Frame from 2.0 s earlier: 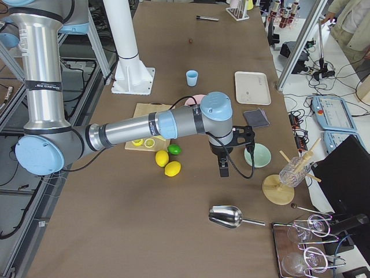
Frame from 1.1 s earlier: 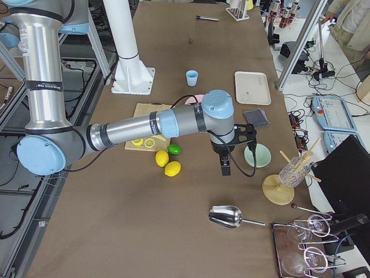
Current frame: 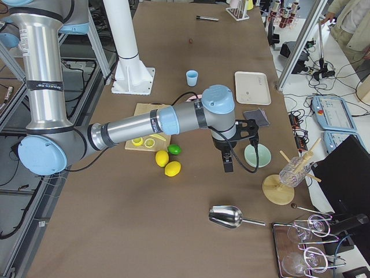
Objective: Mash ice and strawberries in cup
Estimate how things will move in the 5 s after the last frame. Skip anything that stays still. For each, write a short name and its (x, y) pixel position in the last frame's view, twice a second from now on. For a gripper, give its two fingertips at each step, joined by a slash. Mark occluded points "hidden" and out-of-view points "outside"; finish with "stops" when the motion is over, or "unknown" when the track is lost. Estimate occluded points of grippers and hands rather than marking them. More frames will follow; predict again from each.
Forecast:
robot's right gripper: (228, 148)/(231, 169) (231, 145)/(234, 165) (228, 136)/(233, 155) (226, 120)/(231, 137) (220, 105)/(223, 121) (213, 99)/(214, 113) (204, 99)/(204, 110) (200, 103)/(200, 113) (200, 105)/(199, 114) (199, 108)/(198, 116) (198, 109)/(198, 116)

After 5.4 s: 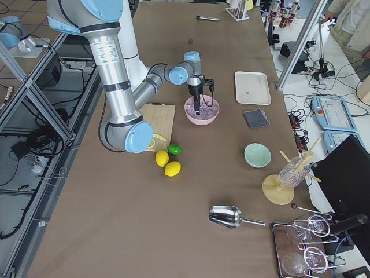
clear ice cube: (200, 116) (200, 116) (200, 116) (200, 116) (200, 116) (201, 114) (206, 104) (210, 95) (208, 87) (204, 79) (199, 73)
robot's right gripper: (198, 108)/(198, 115) (202, 105)/(202, 112) (202, 107)/(202, 114) (200, 110)/(200, 116) (199, 112)/(199, 117) (200, 112)/(200, 116) (205, 107)/(205, 111) (210, 93)/(210, 98) (211, 76)/(212, 81) (203, 68)/(204, 73) (196, 68)/(198, 74)

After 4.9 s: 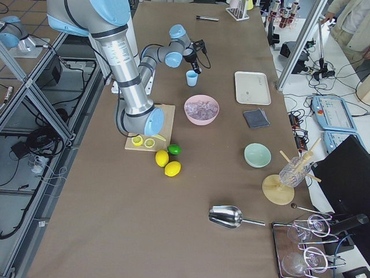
robot's right gripper: (197, 68)/(199, 73) (193, 67)/(195, 71) (193, 66)/(195, 71) (195, 67)/(197, 72) (194, 69)/(196, 74) (192, 69)/(195, 74) (192, 68)/(195, 73) (192, 66)/(196, 73) (195, 61)/(200, 70) (204, 63)/(210, 74) (211, 75)/(215, 86)

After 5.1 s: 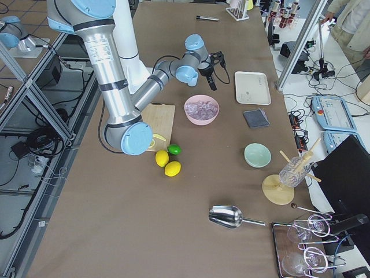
robot's right gripper: (211, 77)/(215, 89) (210, 89)/(213, 101) (208, 94)/(209, 105) (204, 98)/(205, 109) (203, 105)/(204, 116) (204, 109)/(205, 118) (205, 111)/(205, 115) (205, 111)/(205, 114) (207, 111)/(207, 111) (208, 110)/(208, 110) (207, 108)/(208, 114)

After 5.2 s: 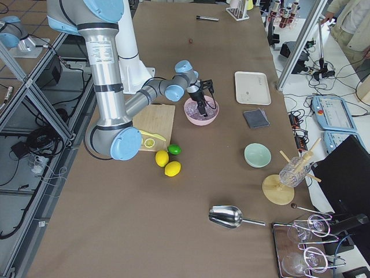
clear ice cube: (204, 118) (204, 118) (204, 116) (205, 112) (206, 106) (210, 97) (213, 88) (212, 80) (210, 72) (207, 70) (205, 72)
robot's right gripper: (205, 107)/(206, 116) (203, 110)/(204, 119) (203, 114)/(203, 118) (204, 109)/(204, 111) (206, 105)/(206, 108) (208, 96)/(208, 99) (212, 85)/(212, 88) (213, 73)/(214, 76) (210, 66)/(211, 69) (206, 67)/(207, 70) (203, 69)/(204, 73)

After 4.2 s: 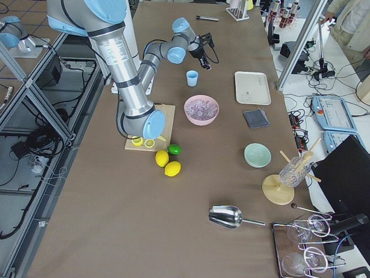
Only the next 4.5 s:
clear ice cube: (209, 69) (206, 71) (204, 73) (202, 72) (199, 72) (197, 72) (195, 72) hidden hidden hidden
robot's right gripper: (208, 65)/(209, 69) (204, 68)/(205, 71) (202, 69)/(204, 72) (200, 67)/(201, 70) (198, 68)/(200, 71) (195, 68)/(197, 71) (193, 69)/(195, 72) (192, 70)/(194, 72) (192, 69)/(194, 72) (191, 64)/(196, 72)

